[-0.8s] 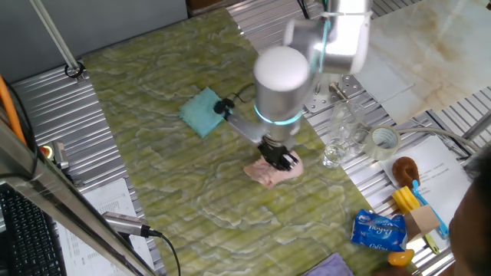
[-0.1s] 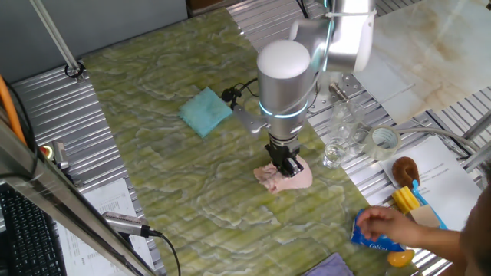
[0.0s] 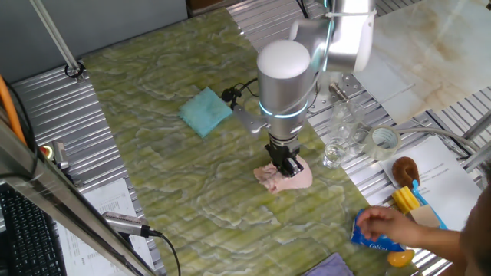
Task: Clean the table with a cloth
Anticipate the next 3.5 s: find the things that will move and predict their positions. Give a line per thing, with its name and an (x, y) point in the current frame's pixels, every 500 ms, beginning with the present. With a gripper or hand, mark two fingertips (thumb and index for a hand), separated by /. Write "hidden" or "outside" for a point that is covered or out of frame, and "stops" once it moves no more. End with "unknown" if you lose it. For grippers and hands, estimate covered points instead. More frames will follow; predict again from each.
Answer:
pink cloth: (284, 174) (283, 180) (282, 183) (282, 183) (283, 183) (297, 182) (327, 204) (340, 223)
black robot gripper: (293, 176)/(301, 169) (289, 174)/(297, 168) (285, 171)/(293, 166) (261, 142)/(270, 137) (246, 124)/(256, 118) (244, 122)/(253, 117) (235, 117)/(243, 114) (217, 105)/(226, 102)
human hand: (367, 237)/(357, 222) (363, 250)/(355, 238) (357, 255)/(351, 243) (325, 206)/(323, 192) (301, 178)/(305, 167) (305, 174)/(314, 165) (330, 193)/(338, 181) (344, 224)/(351, 213)

